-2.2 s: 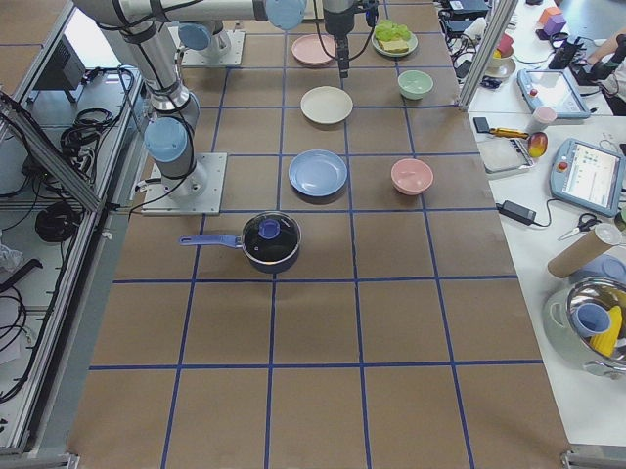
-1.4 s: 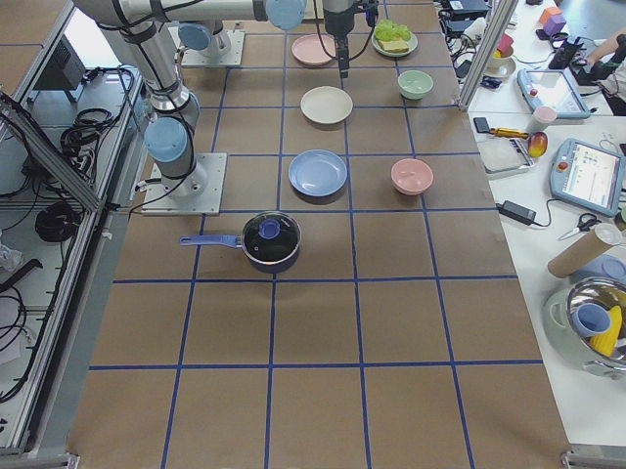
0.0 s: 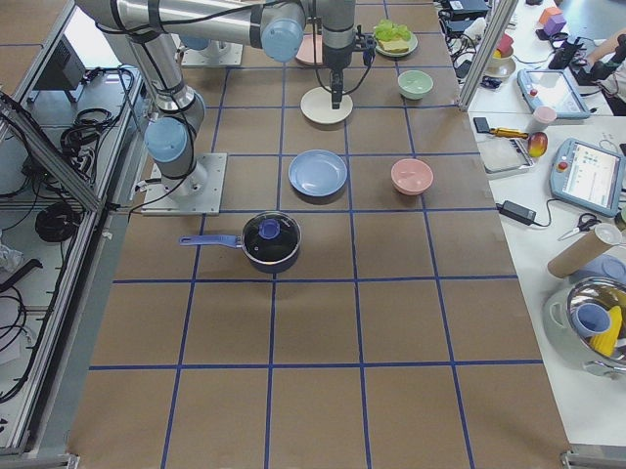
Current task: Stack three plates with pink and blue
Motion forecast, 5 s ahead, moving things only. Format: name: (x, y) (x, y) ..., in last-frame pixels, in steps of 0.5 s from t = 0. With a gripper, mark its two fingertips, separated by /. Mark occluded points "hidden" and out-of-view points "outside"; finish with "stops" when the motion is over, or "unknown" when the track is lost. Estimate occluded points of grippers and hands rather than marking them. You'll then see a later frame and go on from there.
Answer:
robot's left gripper: (319, 19)/(320, 34) (315, 26)/(316, 41) (310, 35)/(311, 48) (310, 43)/(311, 54) (312, 49)/(313, 58) (314, 53)/(315, 62) (317, 58)/(317, 64) (317, 60)/(317, 66) (316, 63)/(316, 67) (316, 65)/(316, 65) (318, 58)/(318, 59)
robot's right gripper: (336, 87)/(336, 107) (323, 137)/(320, 160) (318, 162)/(318, 186) (322, 175)/(323, 198) (323, 178)/(323, 201) (323, 185)/(323, 208) (321, 189)/(320, 207) (314, 190)/(314, 195) (316, 188)/(316, 188) (319, 182)/(319, 182) (319, 186)/(318, 192)

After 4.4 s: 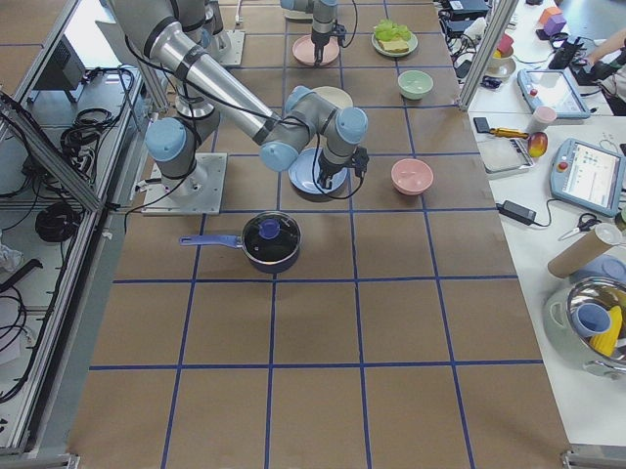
pink plate: (316, 49) (319, 44) (322, 41) (327, 43) (332, 46) (337, 57) (337, 76) (333, 88) (330, 94) stops
blue plate: (318, 171) (318, 172) (318, 172) (320, 173) (321, 174) (325, 172) (331, 170) stops
robot's left gripper: (316, 65)/(316, 66) (317, 60)/(317, 61) (322, 52)/(322, 53) (329, 48)/(329, 49) (333, 57)/(333, 58) (338, 74)/(338, 75) (337, 93)/(337, 94) (332, 109)/(332, 110) (330, 115)/(330, 116) stops
robot's right gripper: (320, 182)/(320, 182) (318, 184)/(318, 188) (317, 189)/(316, 193) (318, 192)/(317, 198) (318, 195)/(318, 196) (323, 194)/(323, 195) (329, 191)/(329, 193) stops

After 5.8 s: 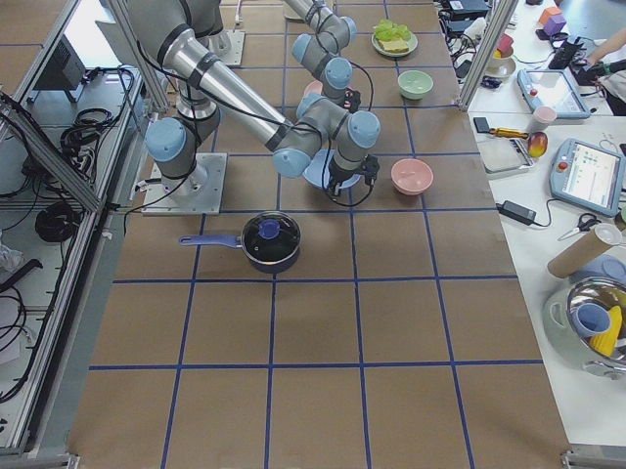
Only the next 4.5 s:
blue plate: (332, 168) (331, 167) (330, 162) (330, 151) (331, 130) (331, 113) (329, 103) stops
robot's left gripper: (326, 116)/(326, 117) (326, 108)/(324, 123) (328, 95)/(326, 116) (341, 66)/(340, 88) (357, 29)/(356, 48) (362, 4)/(360, 22) outside/(363, 6) outside outside outside
robot's right gripper: (329, 190)/(329, 191) (329, 189)/(329, 190) (328, 186)/(328, 188) (327, 172)/(327, 174) (325, 149)/(325, 151) (322, 123)/(322, 124) (320, 112)/(320, 113) (323, 109)/(323, 110) (330, 108)/(328, 113) (352, 93)/(348, 112)

